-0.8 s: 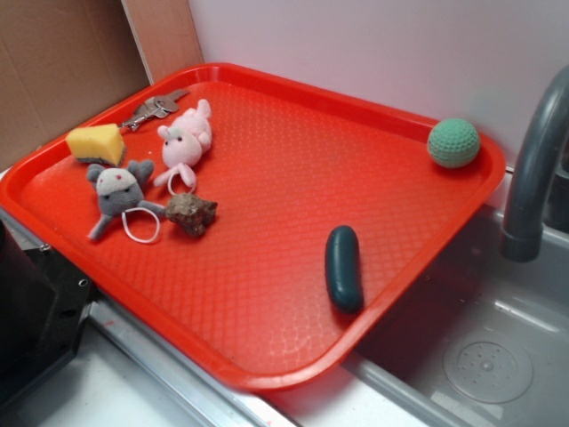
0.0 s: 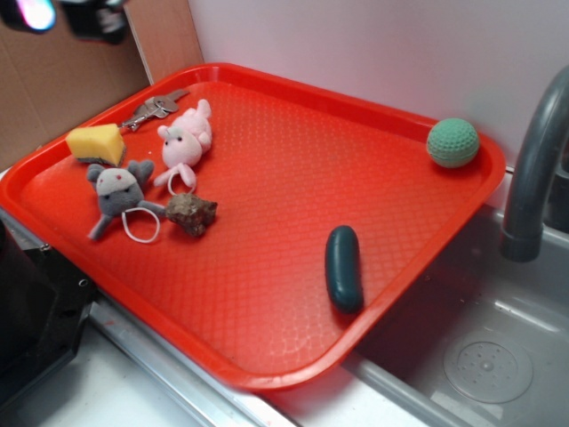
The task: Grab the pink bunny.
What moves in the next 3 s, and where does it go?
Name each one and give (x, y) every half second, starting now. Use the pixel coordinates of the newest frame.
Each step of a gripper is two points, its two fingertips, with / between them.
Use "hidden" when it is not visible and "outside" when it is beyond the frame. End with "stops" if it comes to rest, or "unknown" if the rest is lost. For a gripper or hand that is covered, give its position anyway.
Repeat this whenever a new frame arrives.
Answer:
pink plush bunny: (185, 144) (185, 144) (185, 144) (173, 149) (162, 111) (147, 54) (125, 4)
robot's right gripper: (42, 27)/(101, 34) (98, 67)/(162, 65) (114, 80)/(177, 78) (134, 142)/(193, 144) (134, 150)/(177, 150) (152, 44)/(193, 48) outside

